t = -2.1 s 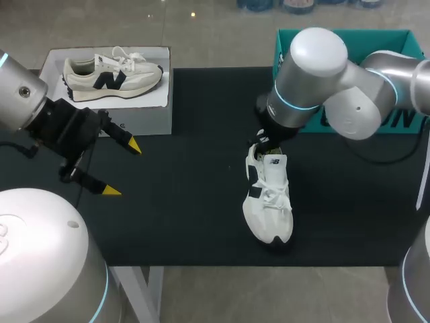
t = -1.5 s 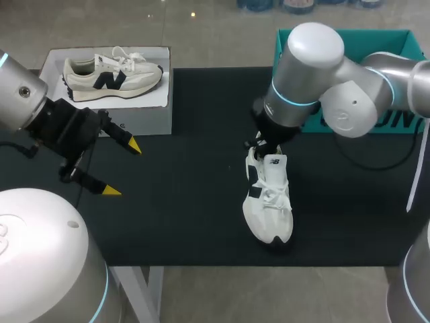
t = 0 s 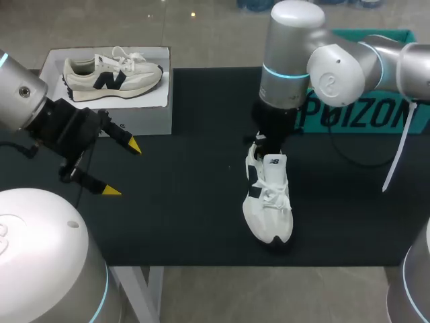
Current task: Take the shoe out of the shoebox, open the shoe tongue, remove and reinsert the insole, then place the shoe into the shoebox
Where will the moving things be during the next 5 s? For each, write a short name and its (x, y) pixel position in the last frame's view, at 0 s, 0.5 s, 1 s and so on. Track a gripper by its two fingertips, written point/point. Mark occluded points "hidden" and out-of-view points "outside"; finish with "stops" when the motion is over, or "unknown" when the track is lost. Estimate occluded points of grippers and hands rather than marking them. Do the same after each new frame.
robot's right gripper: (267, 168)/(267, 168) (266, 174)/(270, 173) (256, 175)/(282, 171) (253, 171)/(283, 166) (254, 163)/(286, 156) (262, 163)/(295, 155) (277, 172)/(287, 170) (278, 171)/(279, 171) (277, 158)/(277, 158) (276, 169)/(286, 153) (271, 166)/(279, 142)

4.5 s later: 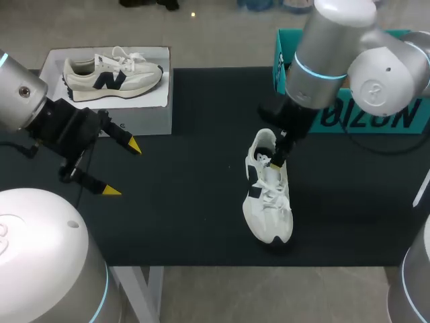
white sneaker: (268, 189) (268, 189) (268, 189) (268, 189) (268, 189) (268, 189) (268, 187) (269, 187) (274, 180) (268, 145) (277, 105)
robot's right gripper: (276, 169)/(286, 153) (271, 166)/(279, 142) (280, 159)/(278, 132) (274, 152)/(272, 126) (268, 149)/(267, 124) (268, 149)/(267, 125) (268, 142)/(268, 126) (268, 139)/(268, 133) (271, 129)/(271, 127) (269, 92)/(270, 89) (297, 43)/(298, 41)

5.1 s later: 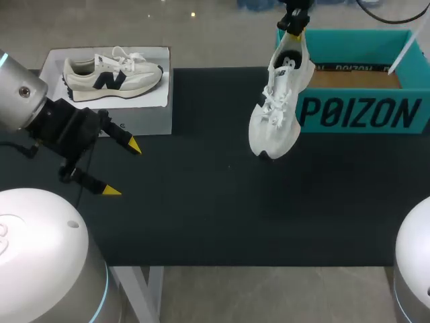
white sneaker: (280, 98) (285, 85) (304, 67) (333, 50) (341, 50) (346, 52) (348, 56) (350, 64) (351, 76) (349, 89) (346, 98)
robot's right gripper: (296, 41)/(298, 39) (295, 41)/(297, 38) (344, 12)/(346, 11) (390, 11)/(393, 11) (392, 14)/(395, 14) (402, 13)/(405, 13) (405, 32)/(408, 33) (399, 44)/(402, 45) (403, 62)/(406, 63) (398, 81)/(401, 81) (393, 93)/(395, 94)

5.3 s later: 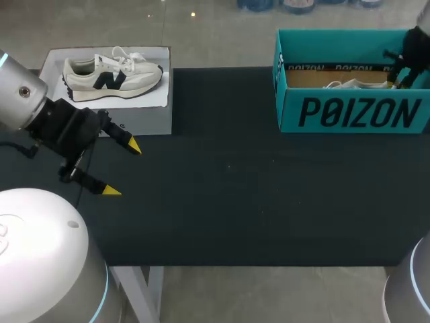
robot's left gripper: (137, 157)/(119, 194) (137, 157)/(119, 194) (137, 157)/(119, 194) (118, 143)/(97, 178) (78, 123)/(48, 147) (70, 114)/(36, 129) (70, 112)/(37, 127) (45, 97)/(10, 104) (35, 78)/(2, 83) (54, 62)/(23, 64) (64, 60)/(34, 62)
robot's right gripper: (389, 91)/(394, 93) (372, 62)/(399, 70) (361, 59)/(392, 65) stops

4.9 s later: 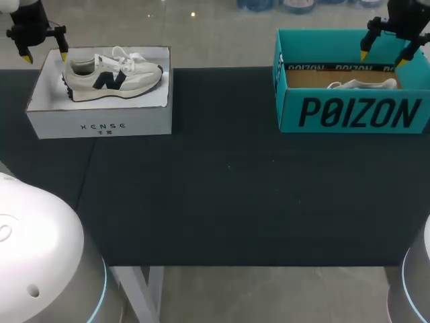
white sneaker: (111, 77) (111, 77) (111, 77) (111, 77) (109, 77) (107, 73) (113, 57) (148, 63) (184, 109) (215, 156) (226, 172)
robot's left gripper: (62, 60)/(32, 62) (72, 64)/(43, 66) (76, 67)/(47, 69) (71, 67)/(57, 68) (66, 70)/(64, 70) (64, 63)/(61, 63) (62, 42)/(59, 42) (94, 41)/(91, 41) (140, 104)/(137, 104) (161, 141)/(158, 141) (171, 158)/(168, 158)

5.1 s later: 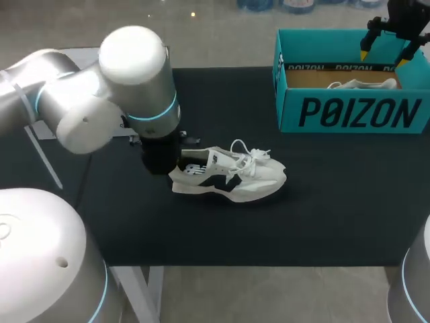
white sneaker: (228, 175) (241, 181) stops
robot's left gripper: (173, 160)/(170, 160) (185, 164)/(183, 165) (190, 165)/(187, 165) (195, 167)/(189, 167) (207, 135)/(176, 142) (167, 127)/(136, 146) (150, 127)/(127, 155) (154, 139)/(133, 169) (162, 150)/(146, 182) (165, 166)/(155, 199) (169, 172)/(166, 204)

